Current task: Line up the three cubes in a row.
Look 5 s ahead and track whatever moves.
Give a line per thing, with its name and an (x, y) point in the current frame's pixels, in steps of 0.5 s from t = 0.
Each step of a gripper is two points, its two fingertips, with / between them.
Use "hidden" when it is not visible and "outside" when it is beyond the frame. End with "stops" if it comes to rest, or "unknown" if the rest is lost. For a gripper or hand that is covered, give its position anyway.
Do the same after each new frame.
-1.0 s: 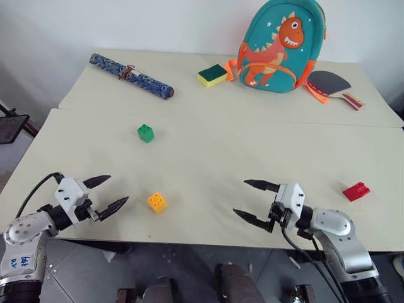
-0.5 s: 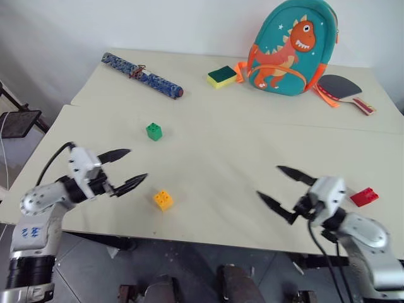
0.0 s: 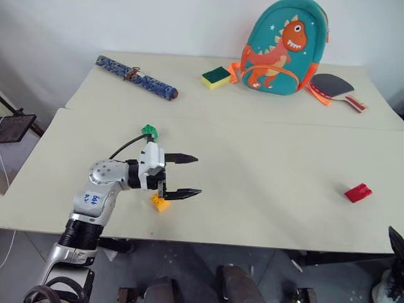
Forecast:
red toy block: (358, 193) (358, 191) (356, 189) (314, 180) (245, 184) (240, 181) (246, 181) stops
green toy block: (150, 133) (150, 133) (151, 133) (147, 133) (151, 131) (146, 132) (157, 130) (150, 131) (151, 130) (184, 136) (210, 177)
left gripper: (199, 160)/(203, 191) (202, 162)/(205, 192) (197, 164)/(201, 195) (188, 160)/(193, 189) (173, 158)/(181, 185) (122, 151)/(140, 171) (98, 150)/(120, 162) (130, 130)/(149, 138) (145, 127)/(159, 134) (177, 132)/(182, 143) (206, 170)/(207, 182)
right gripper: (403, 207)/(389, 226) (392, 191)/(365, 206) (362, 180)/(343, 193) (314, 172)/(306, 185) (243, 172)/(242, 191) (249, 158)/(248, 188) (273, 154)/(260, 183) (271, 161)/(257, 191) (268, 165)/(253, 195) (272, 170)/(256, 199) (276, 172)/(260, 201)

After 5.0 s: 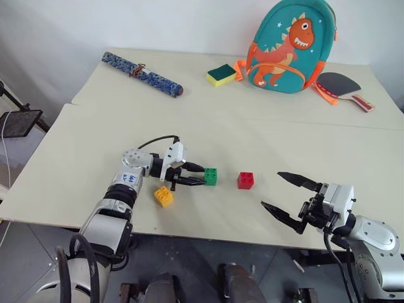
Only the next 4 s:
yellow toy block: (163, 196) (159, 198) (158, 198) (160, 197) (161, 195) (157, 175) (179, 169) (175, 170) (170, 172)
left gripper: (206, 170)/(207, 182) (177, 155)/(179, 178) (89, 181)/(105, 194) (119, 185)/(133, 208) (157, 181)/(169, 199) (159, 167)/(165, 181) (184, 161)/(186, 175) (179, 162)/(181, 176) (147, 143)/(151, 167)
right gripper: (276, 172)/(260, 201) (271, 173)/(257, 202) (234, 175)/(229, 214) (234, 177)/(232, 215) (241, 182)/(237, 218) (247, 179)/(239, 213) (254, 181)/(245, 213) (256, 179)/(246, 211) (271, 167)/(265, 200)

